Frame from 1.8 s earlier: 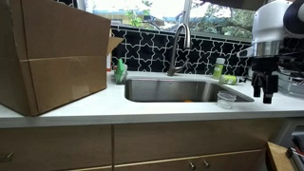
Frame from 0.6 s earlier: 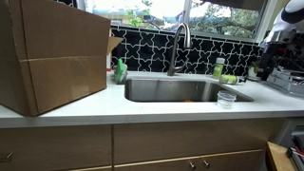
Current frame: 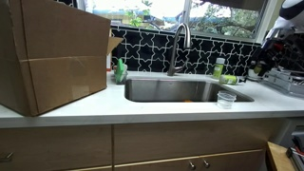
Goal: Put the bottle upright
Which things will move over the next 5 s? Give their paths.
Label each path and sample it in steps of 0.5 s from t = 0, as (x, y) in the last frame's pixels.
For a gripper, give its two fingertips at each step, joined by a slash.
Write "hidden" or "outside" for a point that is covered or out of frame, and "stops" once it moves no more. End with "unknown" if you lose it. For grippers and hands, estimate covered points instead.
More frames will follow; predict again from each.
gripper: (260, 77)/(252, 71) (260, 74)/(248, 66) (264, 74)/(251, 66) (262, 73)/(250, 65) (265, 72)/(252, 63) (264, 75)/(250, 68) (266, 79)/(253, 73) (263, 79)/(252, 74) (259, 81)/(249, 76) (251, 82)/(244, 79) (247, 83)/(241, 80)

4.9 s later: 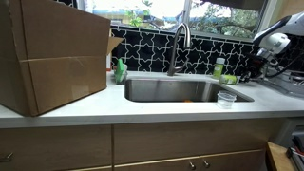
green pump soap bottle: (231, 80) (231, 80) (231, 79) (232, 79) (238, 77) (238, 76) (236, 75) (236, 75) stops
gripper: (247, 82)/(242, 79) (245, 83)/(241, 81) (244, 83)/(242, 82) (245, 81)/(244, 81) (253, 75)/(251, 74) (252, 70)/(250, 70) (248, 67)/(246, 66) (245, 65)/(243, 64) (245, 63)/(243, 63) (245, 63)/(242, 63) (243, 60)/(241, 60)

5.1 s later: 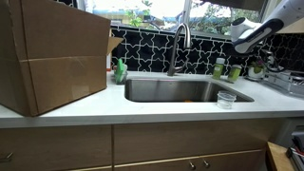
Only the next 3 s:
gripper: (242, 60)/(239, 59) (237, 60)/(235, 60) (239, 61)/(236, 61) (246, 57)/(236, 56) (251, 48)/(236, 48) stops

